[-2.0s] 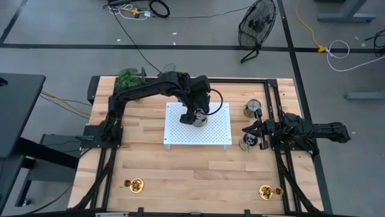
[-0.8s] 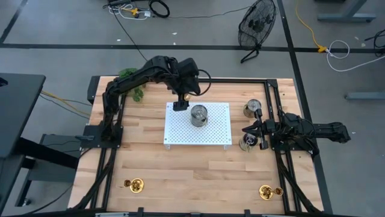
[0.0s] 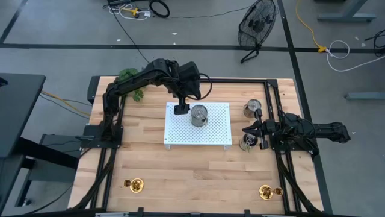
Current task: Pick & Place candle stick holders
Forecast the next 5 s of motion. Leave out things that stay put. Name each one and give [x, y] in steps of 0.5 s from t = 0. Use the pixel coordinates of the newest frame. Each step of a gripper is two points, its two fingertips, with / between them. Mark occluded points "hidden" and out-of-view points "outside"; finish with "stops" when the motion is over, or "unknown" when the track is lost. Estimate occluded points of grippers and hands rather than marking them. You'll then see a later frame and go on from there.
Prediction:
robot's left gripper: [190, 92]/[189, 109] [189, 90]/[189, 106] [187, 92]/[187, 108] [184, 92]/[185, 108] [174, 95]/[176, 110] [166, 98]/[168, 113] [158, 104]/[160, 118] [156, 107]/[157, 121] [157, 110]/[158, 125] stops

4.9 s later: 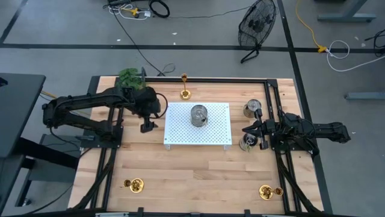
robot's left gripper: [158, 112]/[158, 126] [157, 107]/[159, 122] [159, 105]/[161, 119] [161, 100]/[165, 114] [166, 91]/[169, 106] [174, 82]/[178, 96] [179, 79]/[184, 92] [181, 77]/[187, 89] [183, 77]/[189, 88] [184, 77]/[189, 87] [185, 76]/[189, 84]

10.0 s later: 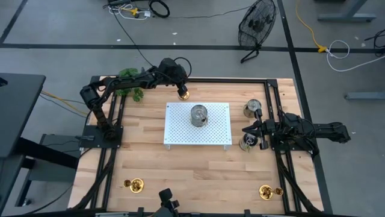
gold candlestick holder: [183, 90] [183, 90] [184, 87] [182, 80] [180, 80] [179, 91] [177, 101] [174, 103] stops
robot's left gripper: [188, 78]/[189, 80] [188, 78]/[189, 80] [188, 74]/[189, 77] [184, 65]/[186, 68] [178, 62]/[180, 65] [180, 73]/[181, 76] [180, 88]/[180, 92] [177, 90]/[177, 94] [177, 91]/[177, 95] [176, 91]/[176, 95] [179, 94]/[179, 98]

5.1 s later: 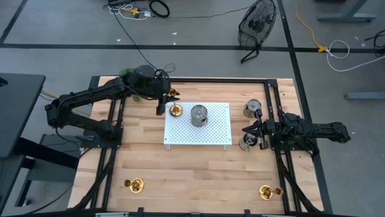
robot's left gripper: [180, 94]/[179, 98] [181, 94]/[181, 98] [181, 93]/[181, 97] [180, 91]/[180, 95] [180, 90]/[180, 97] [180, 88]/[181, 98] [179, 86]/[181, 99] [175, 86]/[177, 99] [170, 92]/[172, 104] [167, 97]/[168, 110] [163, 102]/[163, 115]

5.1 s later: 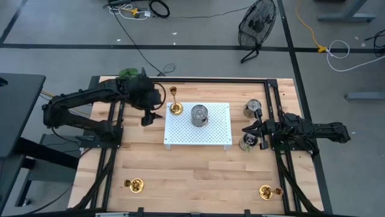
robot's left gripper: [163, 104]/[163, 117] [160, 115]/[158, 128] [159, 126]/[155, 139] [151, 143]/[142, 155] [145, 154]/[133, 165] [144, 156]/[133, 167] [140, 158]/[127, 168] [138, 168]/[125, 175] [141, 173]/[127, 180] [139, 180]/[125, 186] [140, 181]/[127, 188]

